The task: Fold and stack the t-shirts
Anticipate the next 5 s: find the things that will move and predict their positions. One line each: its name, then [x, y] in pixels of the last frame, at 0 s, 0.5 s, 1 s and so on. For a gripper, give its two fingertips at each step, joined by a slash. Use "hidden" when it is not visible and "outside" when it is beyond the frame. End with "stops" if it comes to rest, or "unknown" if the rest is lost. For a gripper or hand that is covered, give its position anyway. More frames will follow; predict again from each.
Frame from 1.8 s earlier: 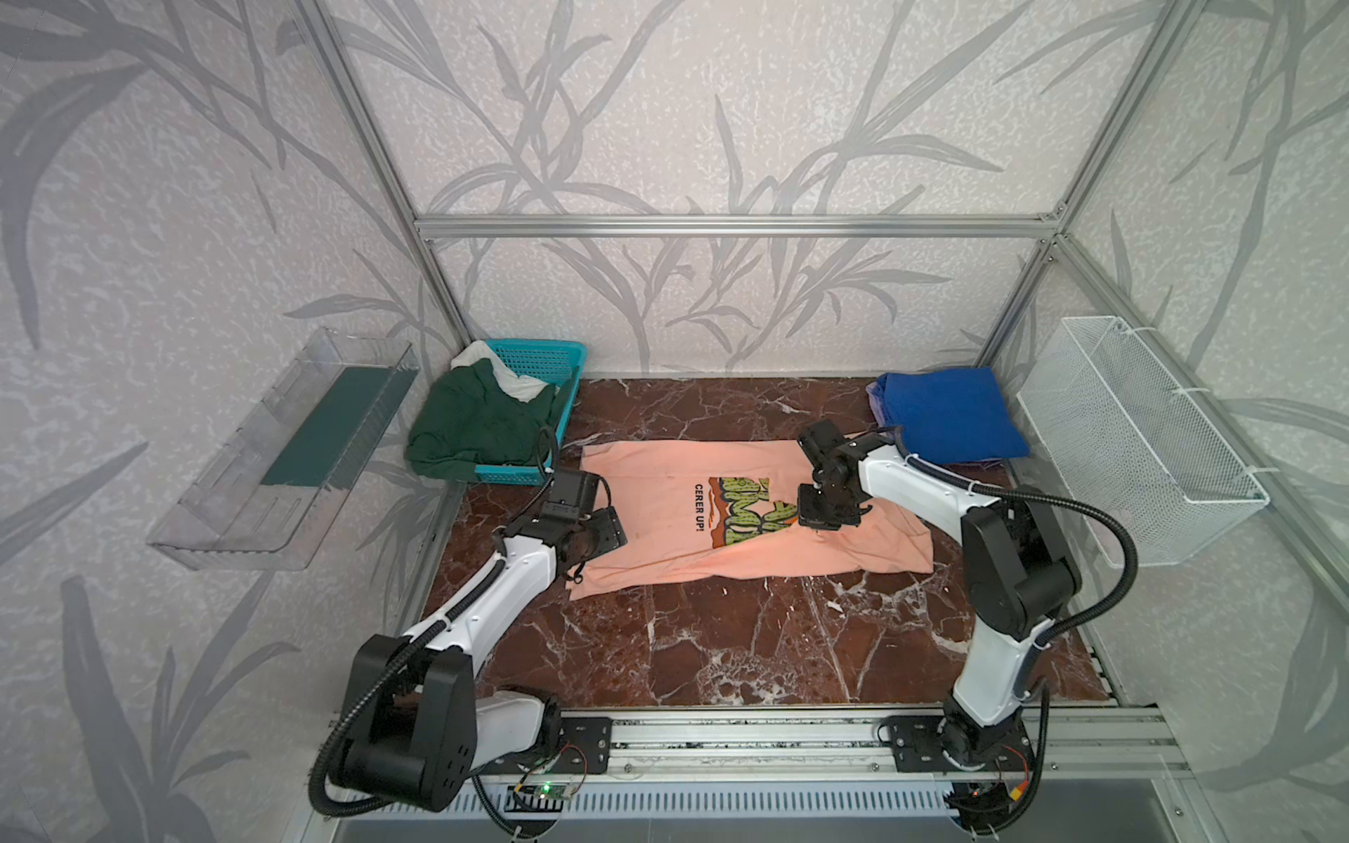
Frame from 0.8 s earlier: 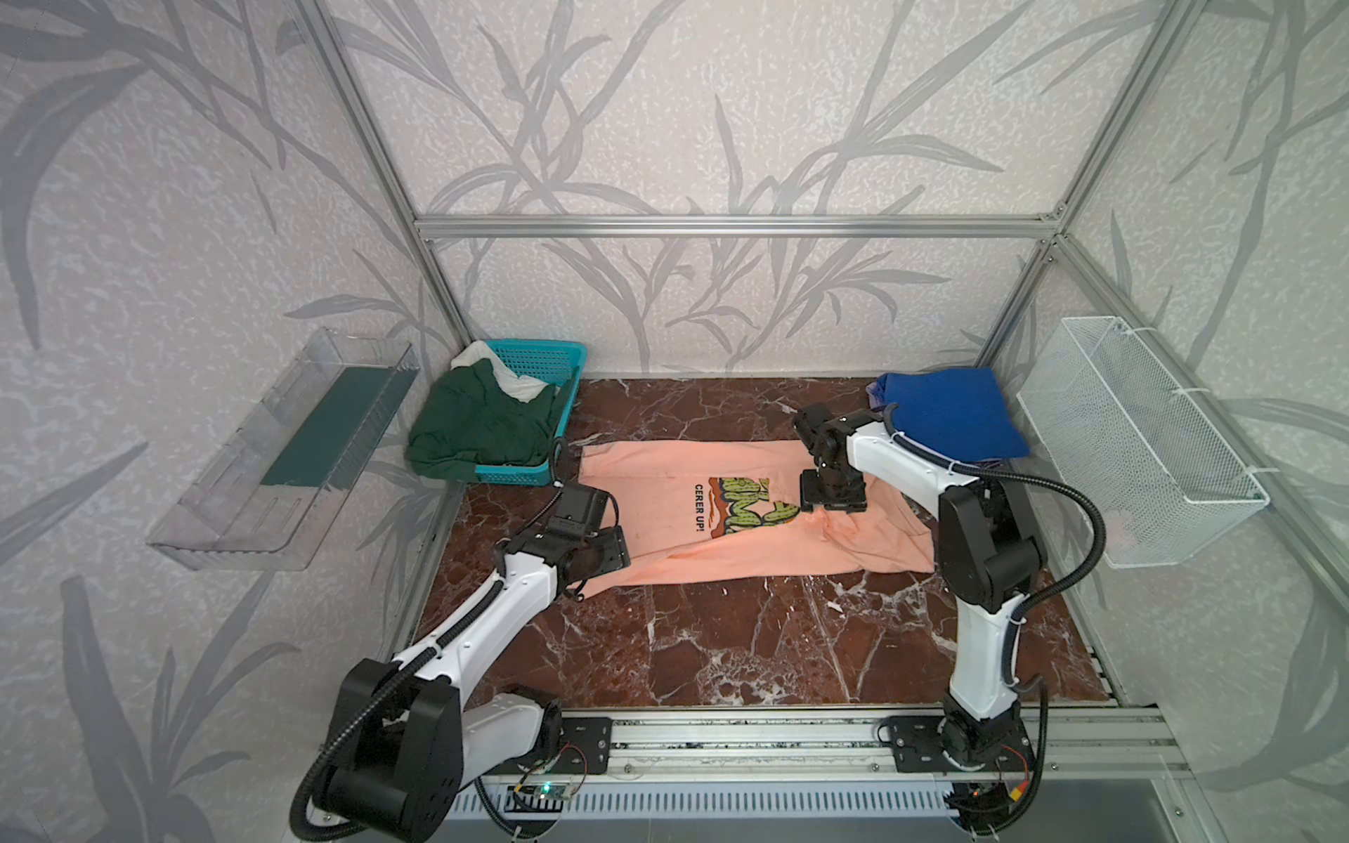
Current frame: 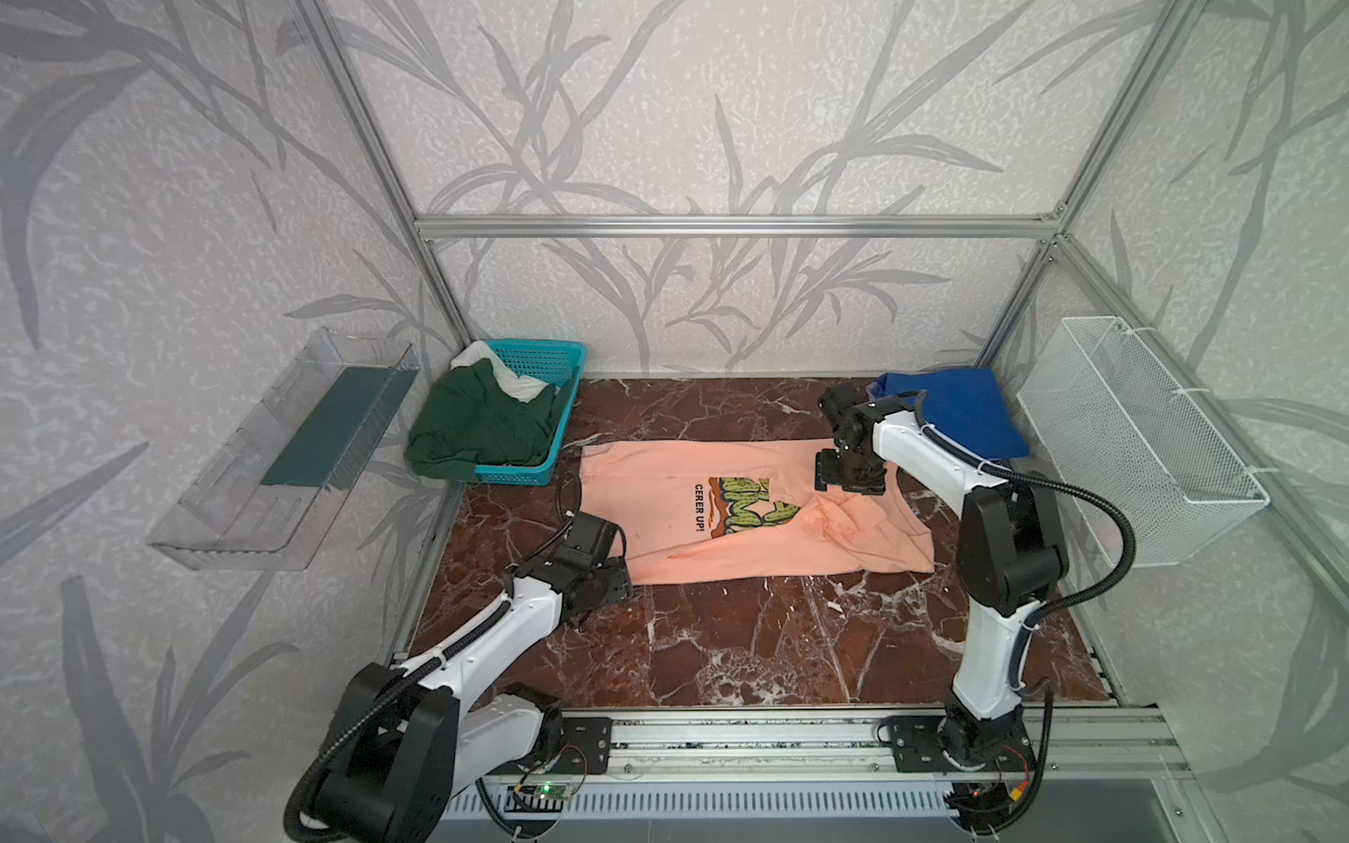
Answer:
robot's left gripper: [589, 595]/[625, 582] [592, 599]/[614, 591] [589, 593]/[599, 589] [580, 583]/[594, 578] [573, 587]/[588, 580] [587, 586]/[590, 584] [584, 590]/[589, 587] [582, 564]/[583, 563] [584, 541]/[587, 539] [571, 548]/[595, 531] [617, 525]/[648, 511]
robot's right gripper: [825, 487]/[863, 490] [826, 483]/[863, 488] [828, 484]/[865, 489] [830, 486]/[867, 492] [832, 488]/[868, 495] [836, 487]/[872, 495] [834, 486]/[871, 494] [833, 489]/[869, 496] [836, 498]/[872, 505] [844, 501]/[882, 509] [851, 513]/[887, 519]

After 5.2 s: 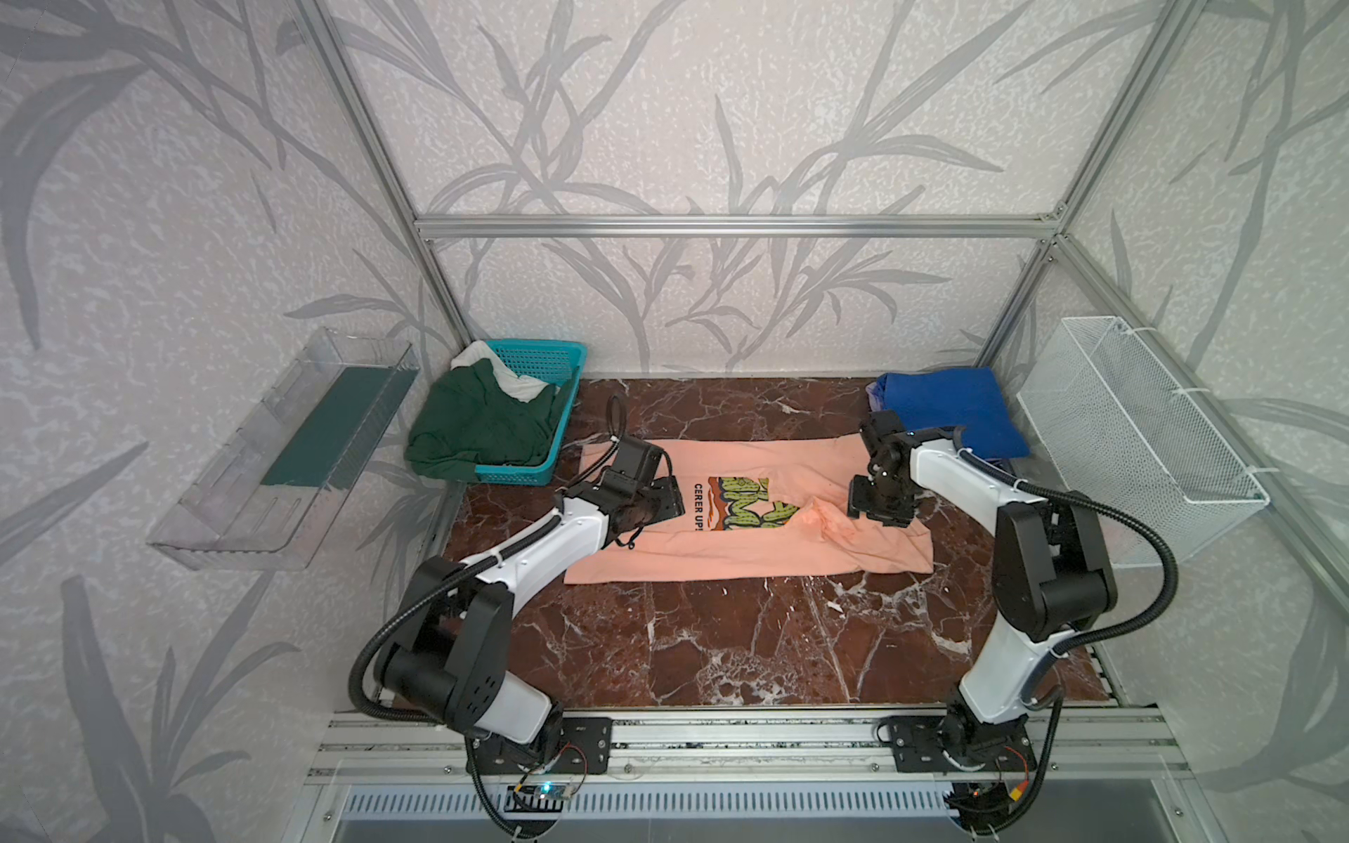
robot's left gripper: [649, 508]/[680, 498] [710, 487]/[740, 484] [788, 487]/[814, 493] [800, 504]/[821, 515] [808, 507]/[808, 507] [803, 503]/[804, 504] [782, 508]/[783, 508] [779, 507]/[780, 507] [777, 509]/[777, 509] [772, 509]/[773, 509] [722, 477]/[755, 478]
robot's right gripper: [852, 516]/[882, 522] [855, 510]/[860, 511] [863, 502]/[872, 504] [879, 520]/[897, 528] [870, 517]/[891, 528] [868, 507]/[890, 519] [869, 508]/[893, 520] [881, 496]/[900, 505] [863, 524]/[867, 526] [848, 493]/[852, 494] [845, 477]/[866, 484]

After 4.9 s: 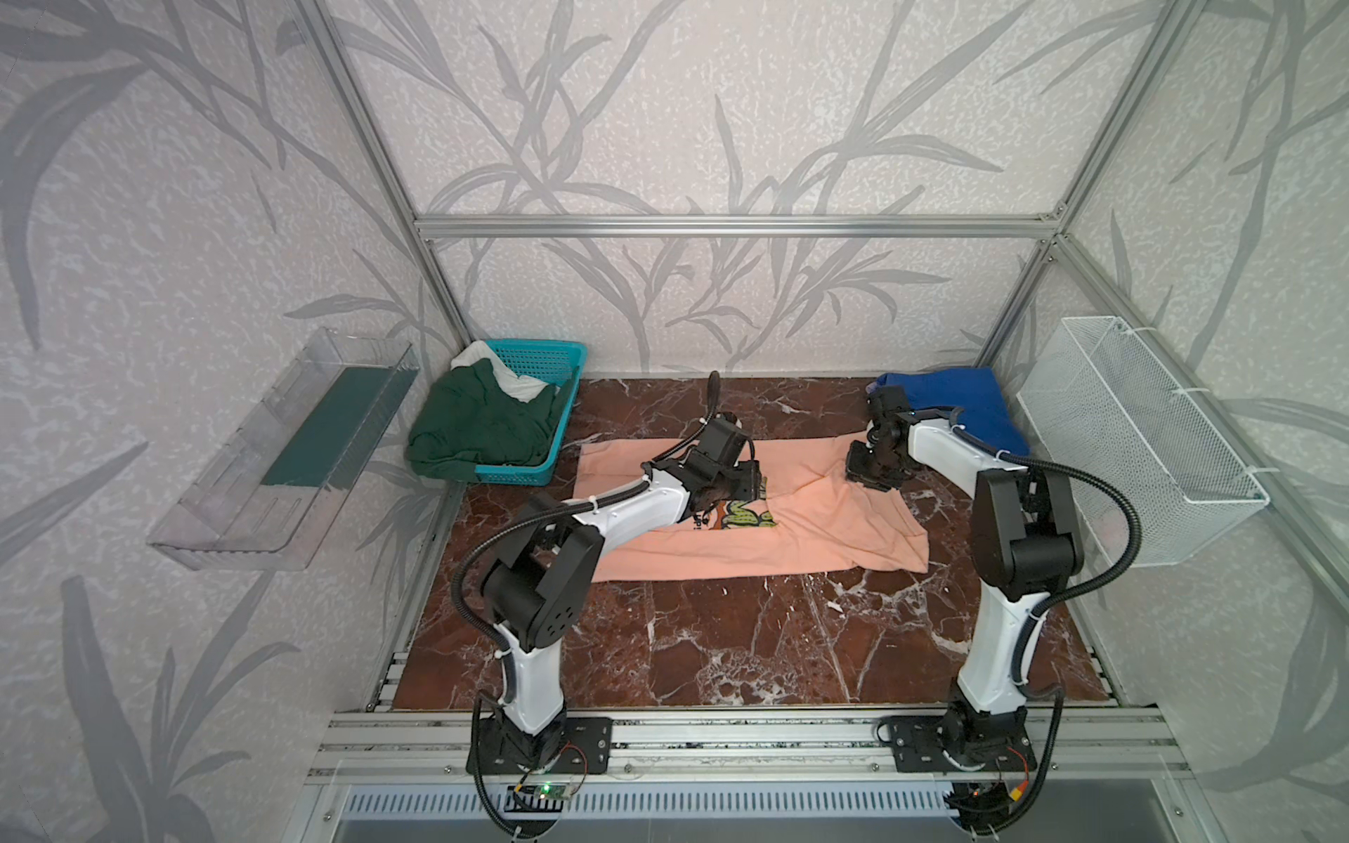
peach printed t-shirt: [744, 510] [744, 510] [744, 510] [744, 510] [728, 504] [712, 521] [706, 540] [706, 540] [706, 540] [714, 530] [718, 527]
robot's left gripper: [731, 479]/[761, 479] [658, 484]/[709, 484] [606, 505]/[654, 496] [621, 515]/[659, 509] [642, 526]/[666, 524] [682, 580]/[706, 583] [681, 572]/[721, 578] [654, 565]/[708, 573] [653, 560]/[706, 568] stops
robot's right gripper: [846, 478]/[863, 483] [854, 464]/[902, 482] [844, 506]/[883, 516] [838, 518]/[866, 523] [828, 492]/[836, 493] [769, 455]/[781, 455] [745, 422]/[785, 425] [803, 446]/[841, 454] [810, 447]/[832, 458] [811, 432]/[815, 434] [794, 412]/[830, 426]

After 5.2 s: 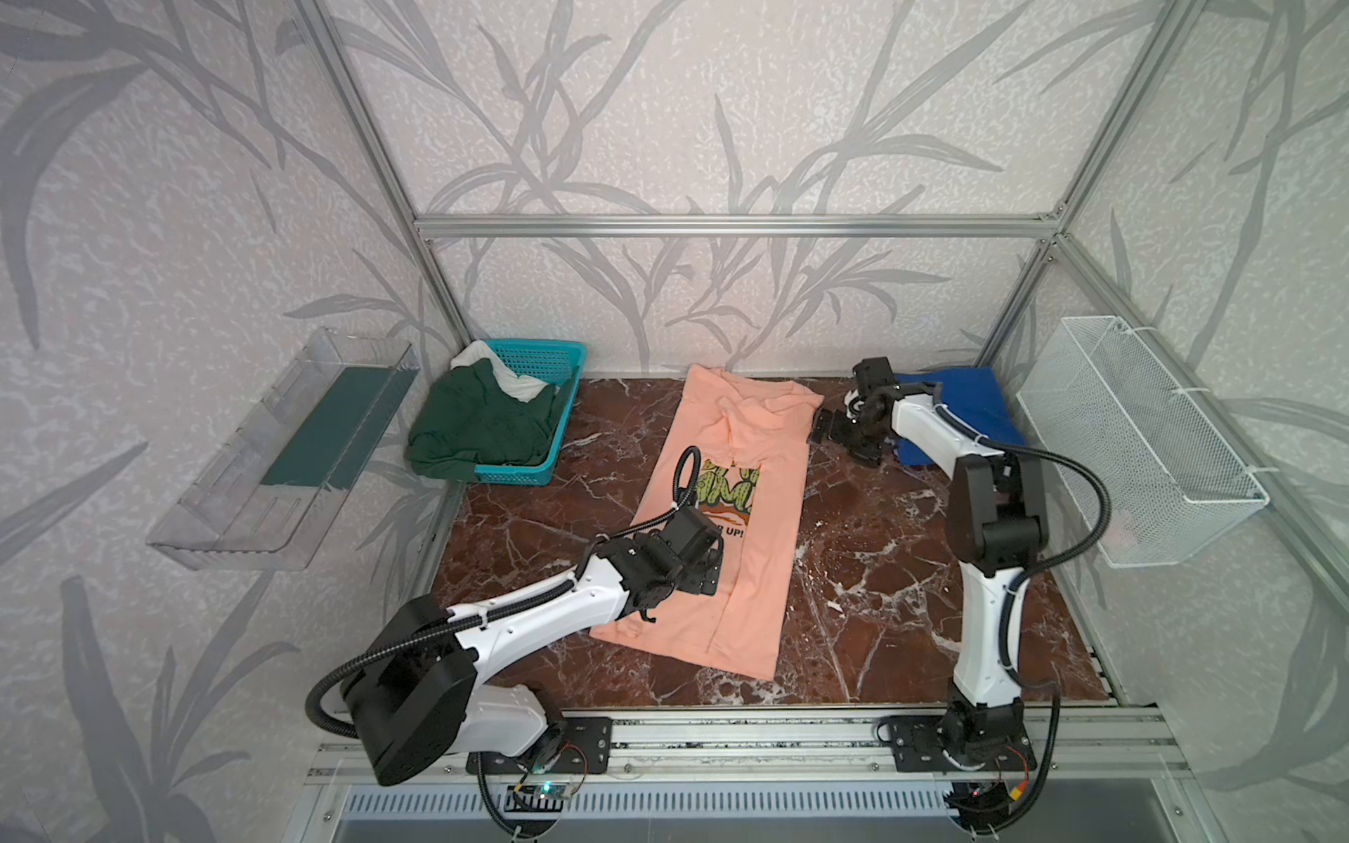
peach printed t-shirt: [719, 527] [719, 527] [723, 527] [728, 527] [746, 530] [763, 533] [763, 533] [763, 534] [761, 534] [760, 525] [757, 497]
robot's left gripper: [658, 552]/[711, 563] [638, 559]/[691, 564] [640, 564]/[692, 568] [643, 566]/[695, 570] [653, 569]/[703, 575] [654, 605]/[699, 611] [653, 645]/[691, 650] [676, 655]/[700, 659] [682, 662]/[683, 662] [696, 640]/[697, 640] [688, 577]/[689, 577]
robot's right gripper: [807, 441]/[847, 458] [796, 565]/[830, 579] [773, 618]/[790, 624] [774, 619]/[775, 620] [843, 608]/[853, 612] [853, 627]/[879, 637] [856, 661]/[882, 670] [852, 661]/[871, 668] [857, 662]/[858, 663] [849, 622]/[850, 622] [848, 566]/[849, 566]

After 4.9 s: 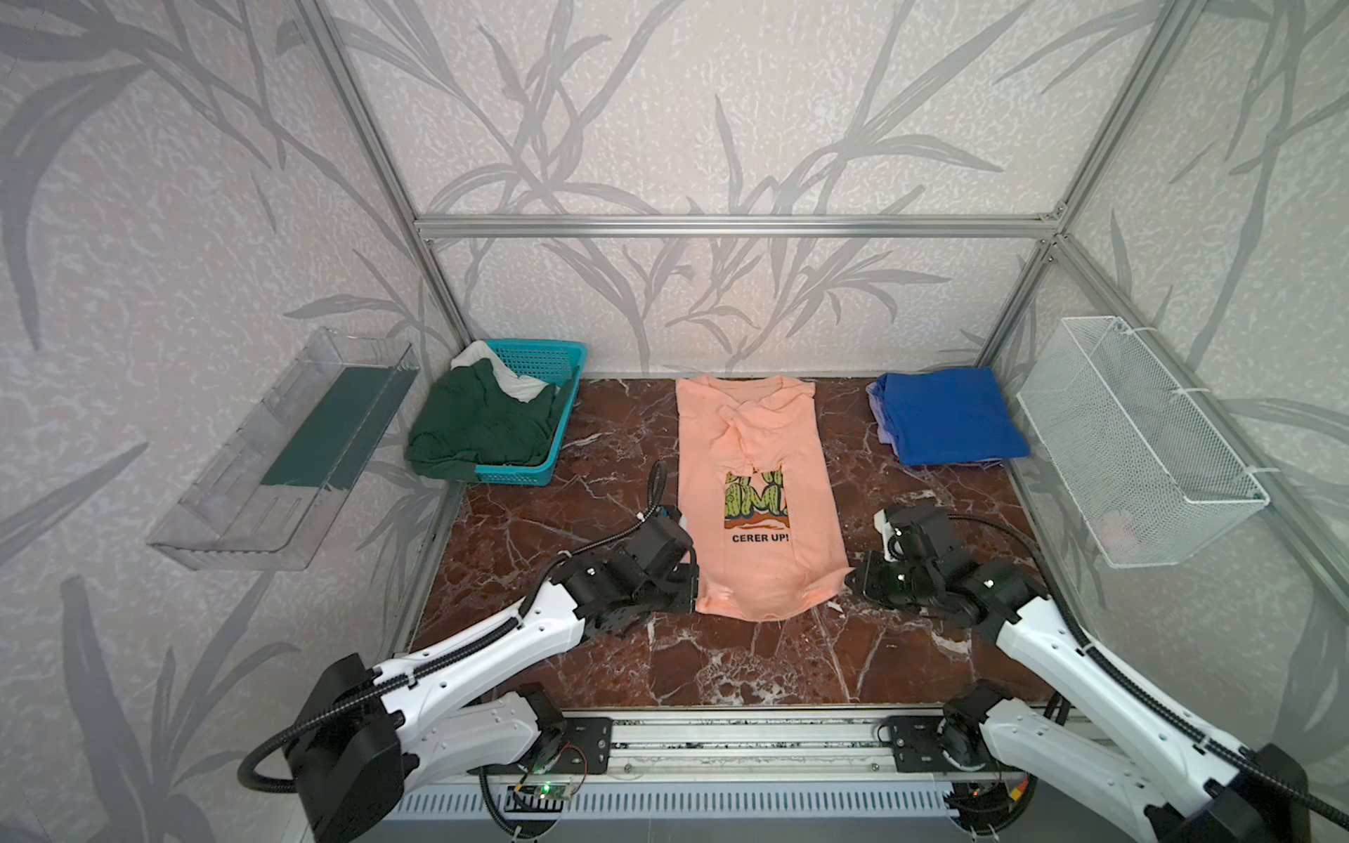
peach printed t-shirt: [757, 502] [757, 482] [757, 475] [757, 471] [757, 468] [757, 468] [757, 468] [755, 467] [753, 466] [755, 478] [760, 510]
robot's left gripper: [691, 587]/[692, 587] [693, 528]/[694, 528] [698, 490]/[699, 490] [692, 470]/[706, 465] [660, 480]/[702, 465] [648, 527]/[686, 514] [666, 554]/[696, 543] [688, 551]/[692, 549] [694, 552]/[694, 552] [684, 538]/[685, 538] [676, 572]/[677, 572]
robot's right gripper: [847, 580]/[849, 581] [840, 517]/[841, 518] [827, 467]/[828, 468] [818, 465]/[826, 470] [824, 469]/[860, 494] [831, 531]/[864, 555] [827, 536]/[849, 553] [832, 543]/[836, 545] [833, 532]/[834, 532] [841, 520]/[842, 521] [861, 560]/[862, 560]

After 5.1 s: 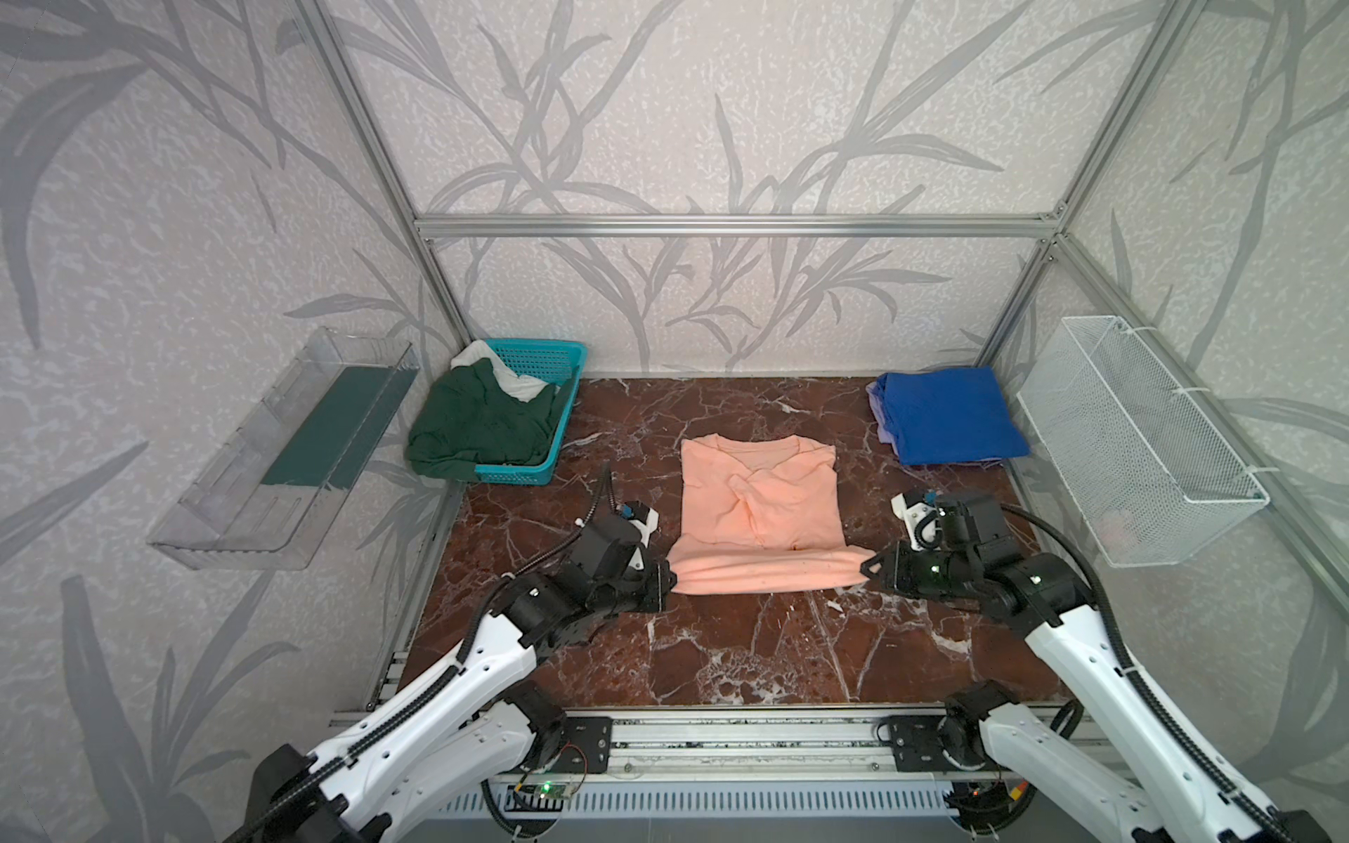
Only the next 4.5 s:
peach printed t-shirt: [761, 516] [761, 527] [763, 525] [764, 519] [768, 510] [767, 492] [756, 483] [744, 475] stops
robot's left gripper: [673, 580]/[674, 580] [665, 580]/[666, 580] [672, 551]/[673, 551] [681, 507]/[682, 507] [691, 475]/[691, 475] [694, 455]/[695, 454] [672, 436]/[683, 432] [651, 451]/[690, 438] [655, 460]/[688, 449] [652, 462]/[682, 453]
robot's right gripper: [864, 568]/[865, 569] [870, 578]/[871, 578] [864, 550]/[865, 550] [854, 509]/[855, 509] [846, 474]/[847, 474] [829, 447]/[834, 450] [816, 413]/[829, 422] [810, 452]/[835, 467] [798, 451]/[823, 463] [792, 448]/[806, 452]

